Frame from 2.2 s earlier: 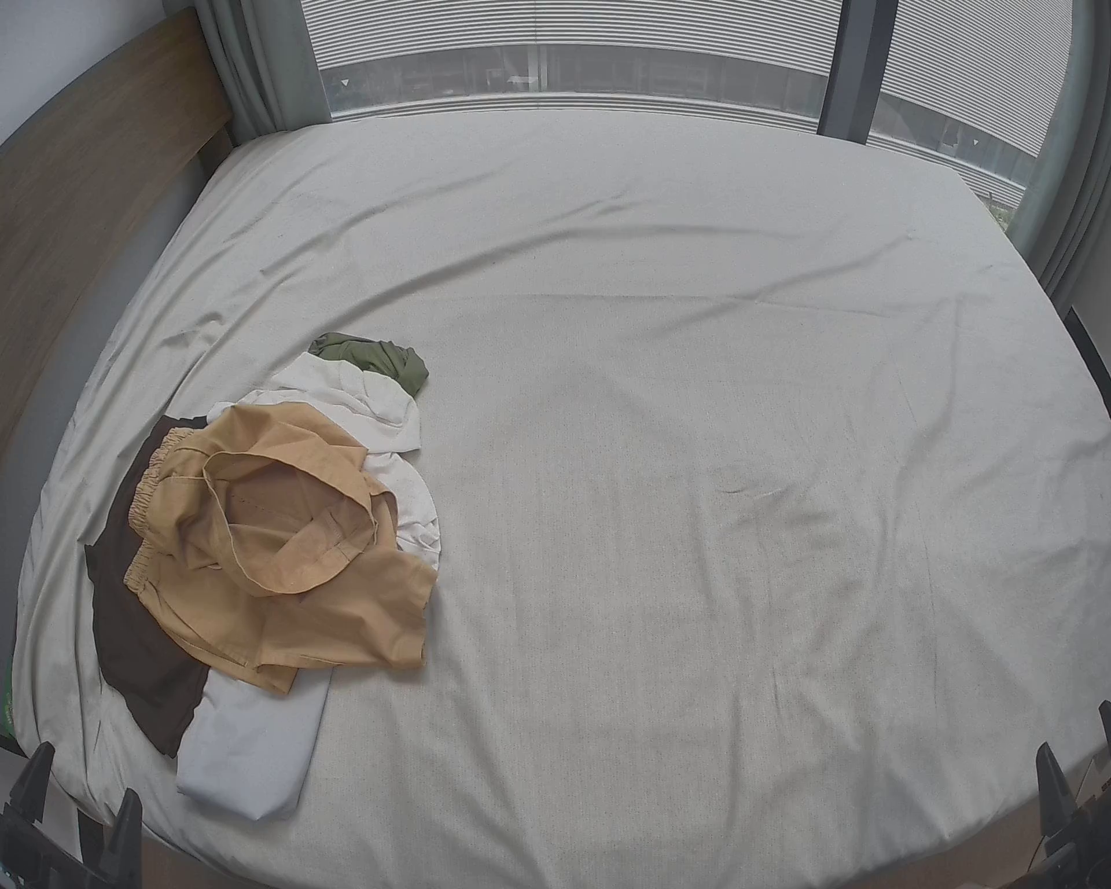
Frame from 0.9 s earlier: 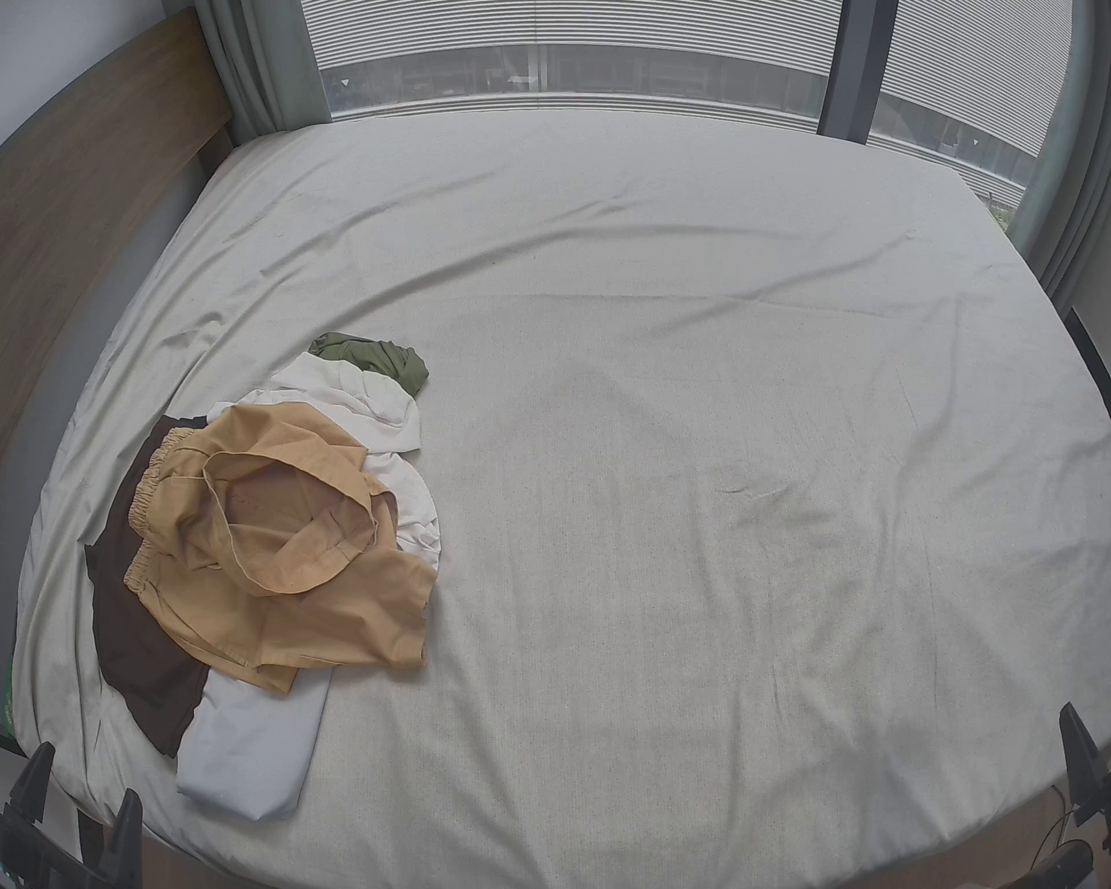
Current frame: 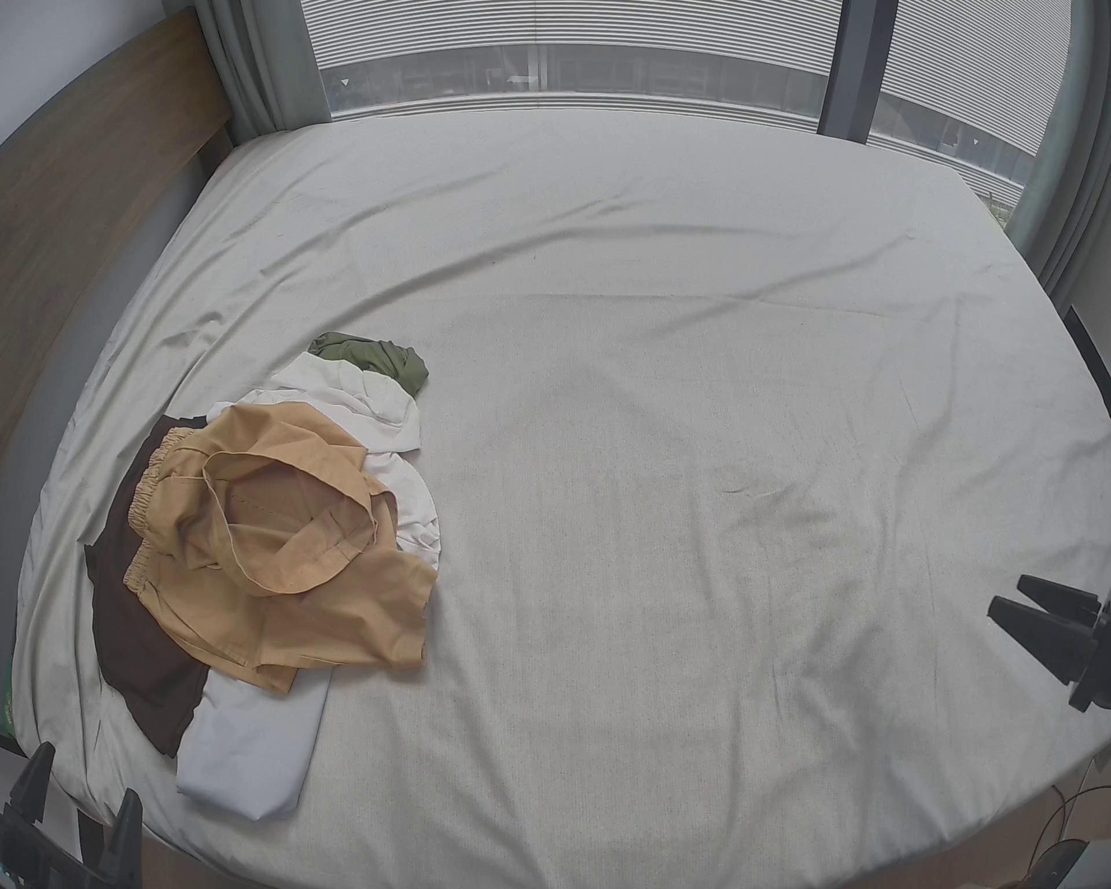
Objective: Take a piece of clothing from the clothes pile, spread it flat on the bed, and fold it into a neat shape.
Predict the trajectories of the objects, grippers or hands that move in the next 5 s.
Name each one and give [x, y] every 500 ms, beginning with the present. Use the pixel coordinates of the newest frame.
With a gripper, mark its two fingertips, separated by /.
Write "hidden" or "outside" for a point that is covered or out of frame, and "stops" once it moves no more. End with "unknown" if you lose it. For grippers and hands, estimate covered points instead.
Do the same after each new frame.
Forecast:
tan drawstring shorts: [278, 545] [278, 545] [278, 545] [278, 545] [278, 545] [278, 545] [278, 545] [278, 545] [278, 545] [282, 548] [297, 557]
robot's right gripper: [993, 591]/[1019, 571] [862, 555]/[897, 547] [722, 546]/[777, 539] [587, 570]/[660, 564] [505, 587]/[582, 578] [432, 619]/[511, 605] [389, 643]/[466, 627] [364, 655]/[440, 640] [350, 653]/[424, 641] [397, 649]/[402, 649] [457, 663]/[463, 662]

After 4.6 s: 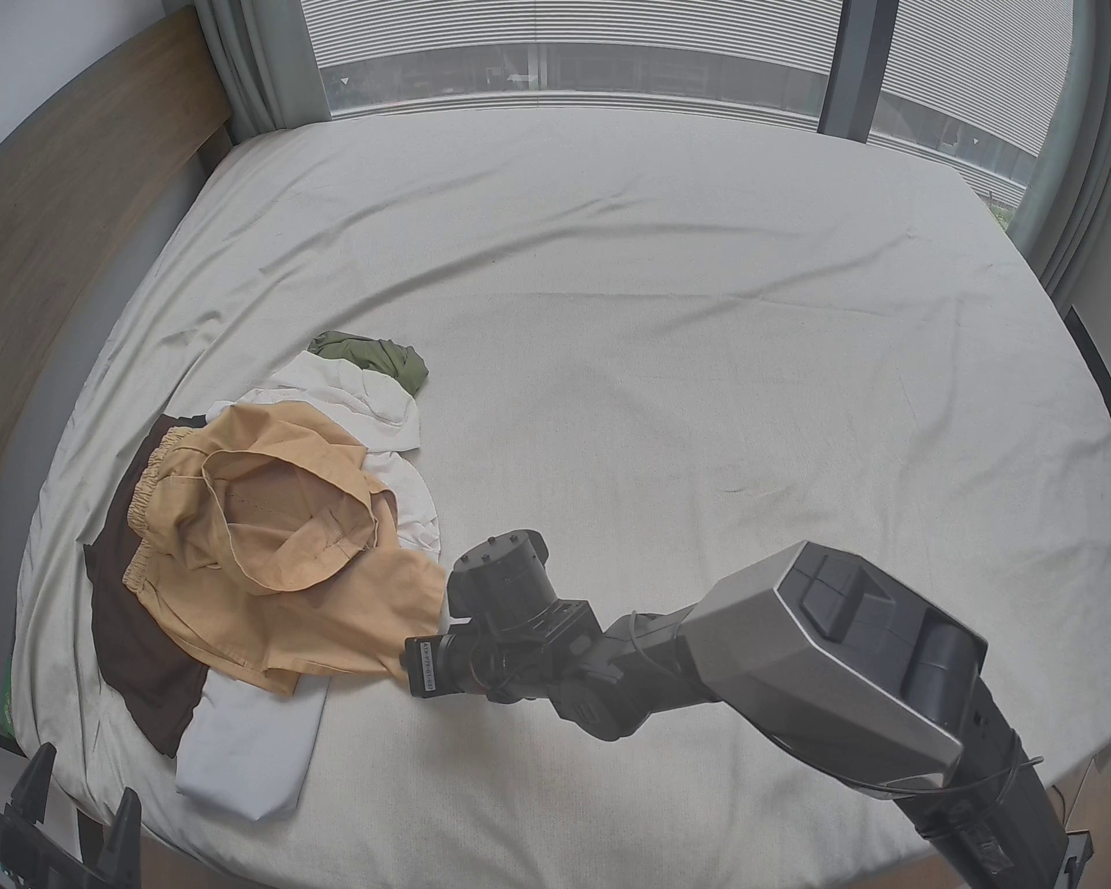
tan drawstring shorts: [283, 549] [300, 559] [331, 573] [363, 587] [405, 605] [454, 624] [499, 640] [534, 651] [562, 660] [590, 669] [598, 671]
robot's right gripper: [406, 651]/[411, 650] [471, 666]/[477, 665] [549, 661]/[555, 660] [589, 667]/[595, 666] [636, 691]/[641, 690] [701, 691]/[706, 690] [752, 689]/[757, 688] [780, 695]/[785, 694] [812, 702]/[816, 702] [841, 712]/[845, 712] [855, 711]/[859, 711]

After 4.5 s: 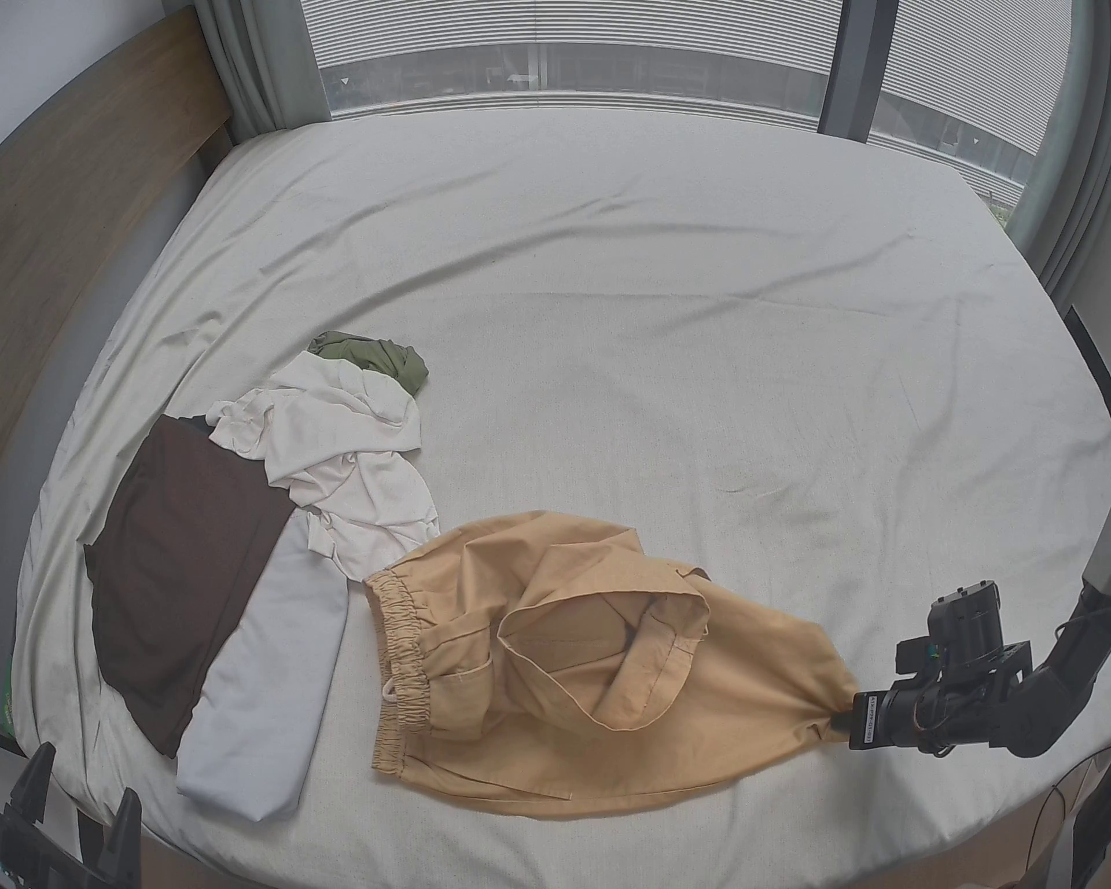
tan drawstring shorts: [590, 669] [598, 671] [606, 673] stops
robot's right gripper: [841, 712]/[845, 712] [855, 711]/[859, 711] [858, 710]/[862, 710] [832, 703]/[870, 702] [781, 677]/[844, 660] [767, 669]/[834, 650] [794, 655]/[859, 637] [779, 628]/[846, 609] [801, 628]/[863, 608] [700, 660]/[755, 606] [675, 678]/[734, 618]

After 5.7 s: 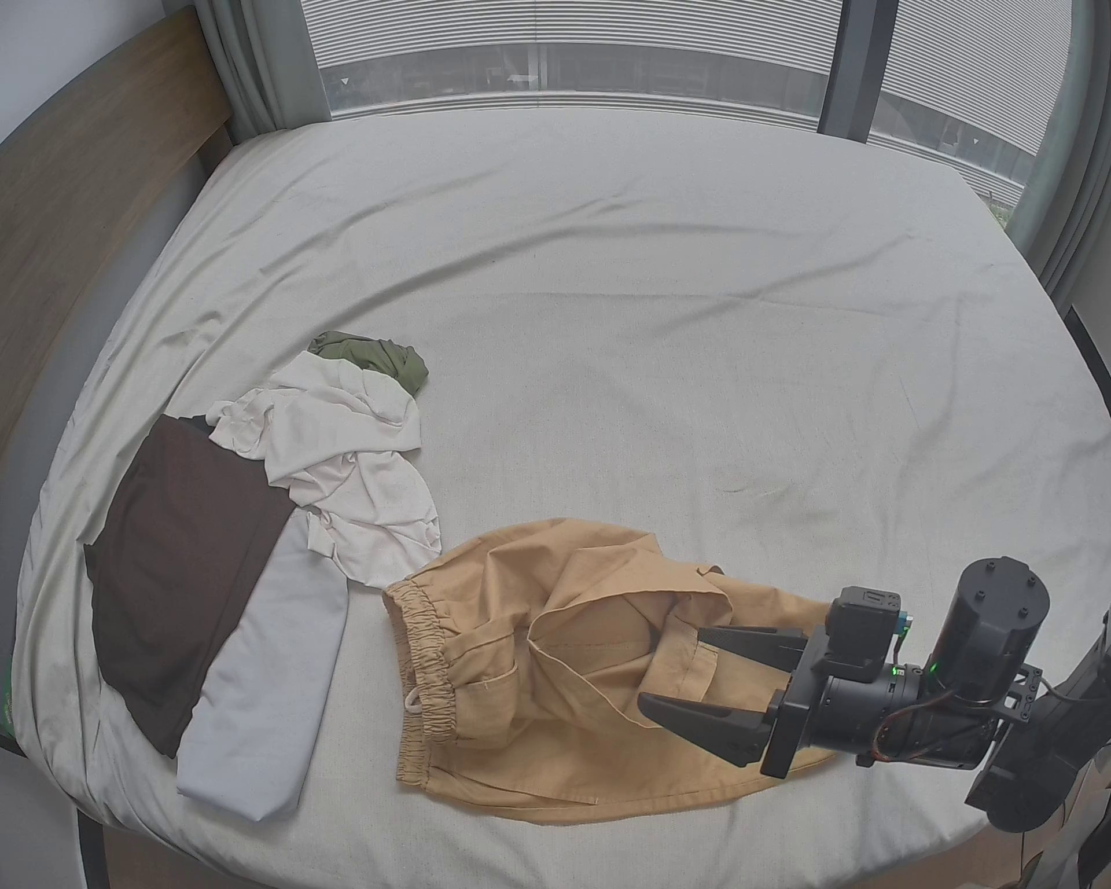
robot's left gripper: outside [206, 532]/[229, 568] [291, 575]/[338, 612] [325, 581]/[377, 613] [350, 630]/[403, 656] [375, 640]/[429, 667] [418, 671]/[473, 699] [442, 675]/[496, 694] [461, 668]/[474, 672] [436, 627]/[439, 627] [424, 630]/[427, 631]
robot's right gripper: [640, 693]/[701, 628] [594, 686]/[658, 628] [557, 664]/[624, 617] [531, 623]/[601, 586] [515, 641]/[585, 603] [503, 648]/[573, 609] [539, 627]/[607, 593] [544, 620]/[612, 587] [544, 619]/[612, 586] [521, 624]/[591, 588] [488, 630]/[560, 594]

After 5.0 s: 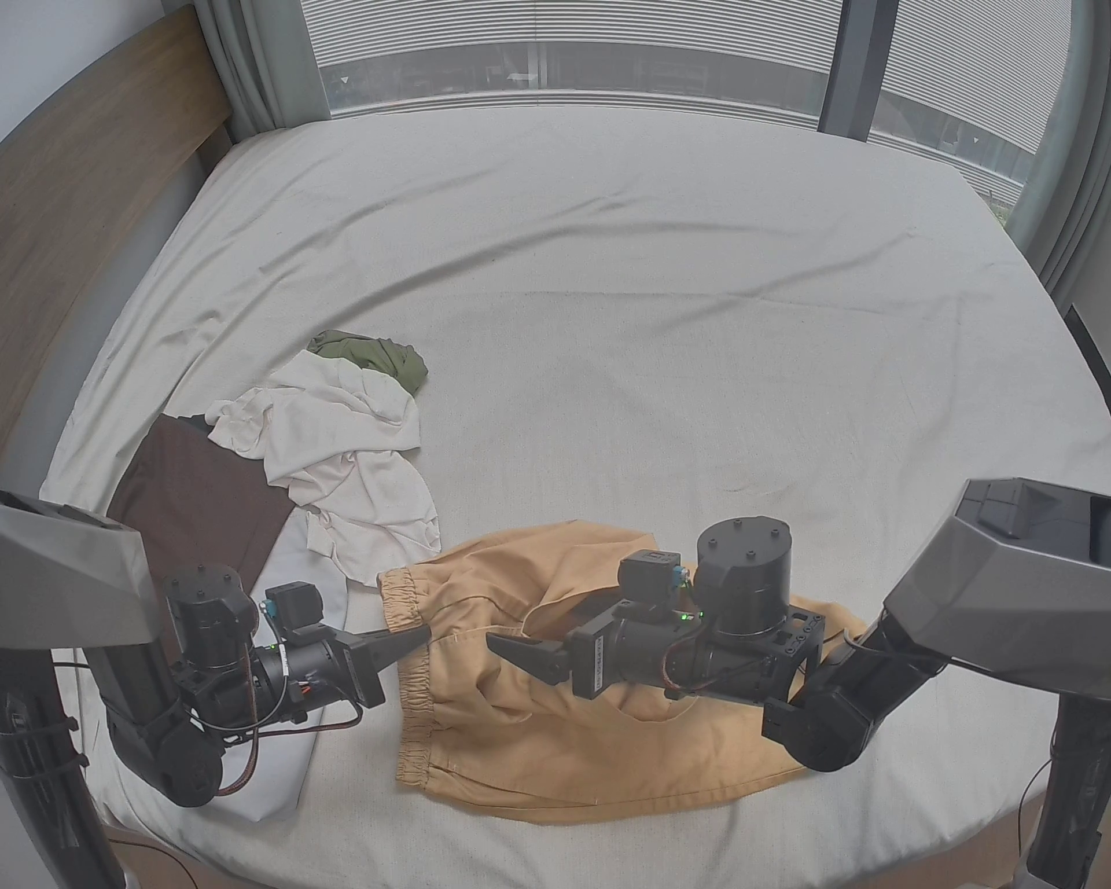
tan drawstring shorts: [611, 674] [611, 674] [614, 672] [620, 669] [626, 666] [629, 665] [631, 665] [632, 665] [628, 651] [627, 637] [625, 623]
robot's left gripper: [424, 630]/[427, 631] [427, 636]/[430, 637] [427, 634]/[430, 635] [428, 627]/[432, 628] [442, 604]/[445, 605] [453, 604]/[456, 605] [457, 608]/[460, 609] [458, 597]/[461, 598] [446, 544]/[449, 544] [439, 506]/[442, 507] [410, 477]/[413, 478]
robot's right gripper: [488, 630]/[560, 594] [539, 614]/[545, 611] [605, 592]/[609, 590] [709, 569]/[711, 568] [776, 605]/[777, 604] [798, 623]/[799, 621] [774, 658]/[788, 631] [769, 650]/[770, 648] [797, 589]/[797, 588] [817, 526]/[817, 525] [836, 476]/[836, 476]

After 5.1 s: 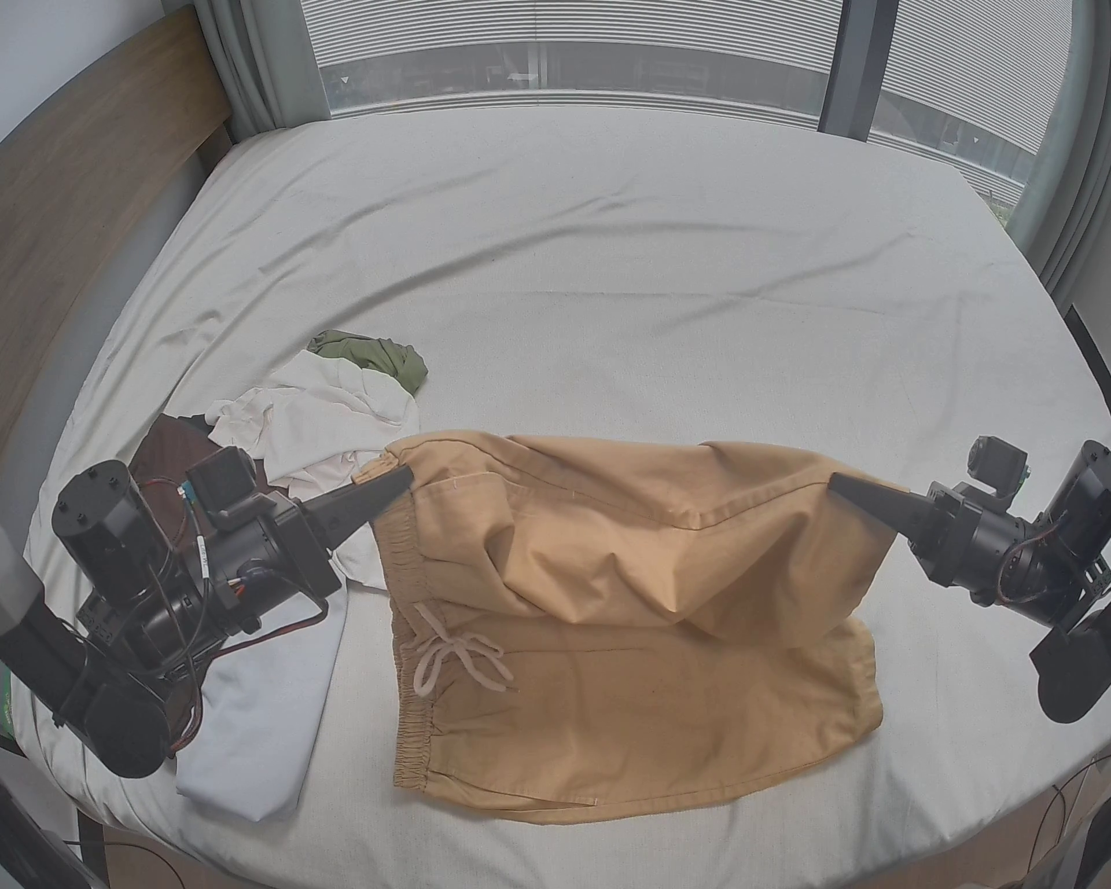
tan drawstring shorts: [625, 620] [617, 605] [609, 590] [605, 582] [609, 582] [609, 581] [610, 576] [612, 574] stops
robot's left gripper: [399, 467]/[402, 467] [375, 456]/[378, 456] [347, 435]/[349, 435] [327, 426]/[329, 426] [330, 438]/[332, 438] [313, 431]/[315, 431] [312, 433]/[315, 433] [312, 432]/[315, 432] [307, 435]/[309, 435] [318, 431]/[321, 431] [340, 435]/[343, 435]
robot's right gripper: [838, 470]/[838, 470] [864, 436]/[864, 436] [876, 424]/[876, 425] [877, 424]/[877, 424] [895, 414]/[894, 414] [903, 413]/[903, 414] [912, 404]/[911, 404] [914, 397]/[913, 397] [923, 394]/[922, 394] [913, 395]/[913, 395] [892, 386]/[892, 386]

